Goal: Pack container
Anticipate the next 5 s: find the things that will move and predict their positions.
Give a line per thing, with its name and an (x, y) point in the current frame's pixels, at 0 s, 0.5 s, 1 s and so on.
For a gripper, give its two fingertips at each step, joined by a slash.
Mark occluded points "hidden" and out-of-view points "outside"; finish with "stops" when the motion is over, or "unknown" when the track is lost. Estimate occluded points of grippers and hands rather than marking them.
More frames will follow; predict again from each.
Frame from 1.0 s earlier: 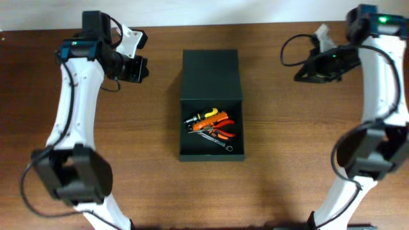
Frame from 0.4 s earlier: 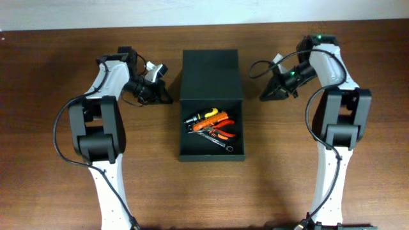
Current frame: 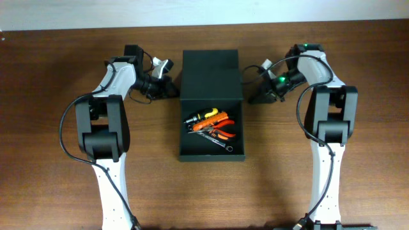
dark green box with hinged lid: (212, 106) (212, 100) (212, 100) (213, 108) (211, 128) stops
robot's left gripper: (181, 93)/(181, 93) (186, 85)/(186, 85) (190, 60)/(190, 60) (186, 60)/(186, 60) (150, 44)/(150, 44) (110, 59)/(110, 59) (110, 92)/(110, 92) (104, 96)/(104, 96) (102, 100)/(102, 100) (128, 130)/(128, 130) (106, 154)/(145, 168)
robot's right gripper: (248, 100)/(248, 100) (233, 93)/(233, 93) (246, 79)/(246, 79) (250, 66)/(250, 66) (240, 70)/(240, 70) (274, 66)/(276, 66) (257, 116)/(258, 115) (223, 139)/(224, 138) (226, 142)/(227, 141) (295, 101)/(298, 101) (300, 159)/(336, 163)

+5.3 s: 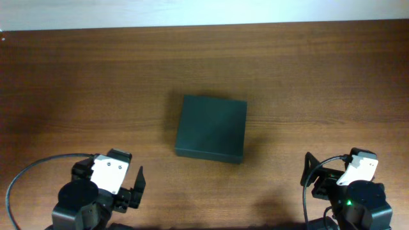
robot's left gripper: (100, 156)/(141, 168) (89, 157)/(131, 160) (88, 157)/(131, 160) (88, 157)/(131, 160) (88, 157)/(131, 160) (88, 157)/(131, 161) (88, 157)/(131, 161) (100, 150)/(141, 153) (103, 142)/(140, 139) (112, 142)/(148, 143) (113, 142)/(148, 144)
robot's right gripper: (308, 154)/(344, 162) (312, 148)/(354, 150) (313, 149)/(355, 150) (303, 150)/(343, 146) (284, 142)/(319, 134) (282, 143)/(316, 135) stops

